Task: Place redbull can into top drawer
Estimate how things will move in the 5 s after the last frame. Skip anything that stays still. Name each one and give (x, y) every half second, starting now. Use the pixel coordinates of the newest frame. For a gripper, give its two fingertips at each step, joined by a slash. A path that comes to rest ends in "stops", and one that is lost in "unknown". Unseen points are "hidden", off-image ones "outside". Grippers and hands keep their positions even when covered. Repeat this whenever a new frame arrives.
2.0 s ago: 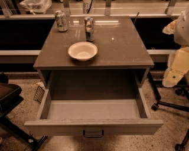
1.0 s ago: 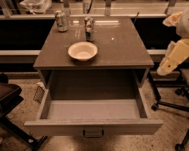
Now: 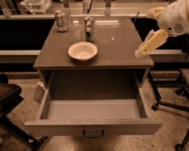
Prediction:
robot gripper: (137, 55)/(147, 14) (128, 44)/(141, 7) (119, 34)/(135, 1) (110, 24)/(130, 1) (105, 22)/(126, 3) (99, 24)/(120, 7) (90, 27)/(109, 14) (86, 26)/(102, 15) (85, 23)/(92, 17) (85, 22)/(92, 17) (84, 23)/(91, 18)

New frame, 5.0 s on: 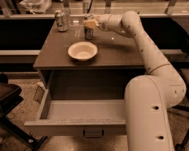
slim blue and silver Red Bull can: (89, 27) (88, 20) (93, 9) (98, 7) (101, 26) (104, 44) (108, 64) (105, 68) (98, 80) (94, 89) (96, 93)
robot gripper: (84, 23)/(91, 18) (83, 15)/(90, 10) (89, 6)/(96, 3) (95, 6)/(102, 4) (96, 24)/(105, 18) (98, 42)/(107, 31) (100, 62)/(109, 50) (98, 66)/(106, 55) (91, 79)/(98, 67) (88, 88)/(94, 77) (90, 92)/(96, 81)

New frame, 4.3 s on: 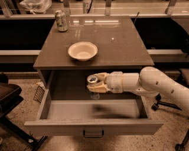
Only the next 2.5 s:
slim blue and silver Red Bull can: (94, 87) (95, 91) (97, 95) (97, 98) stops
robot gripper: (87, 87)/(93, 76) (89, 91)/(95, 80) (91, 95)/(97, 84) (92, 97)/(98, 87) (91, 97)/(97, 87) (90, 100)/(96, 85)

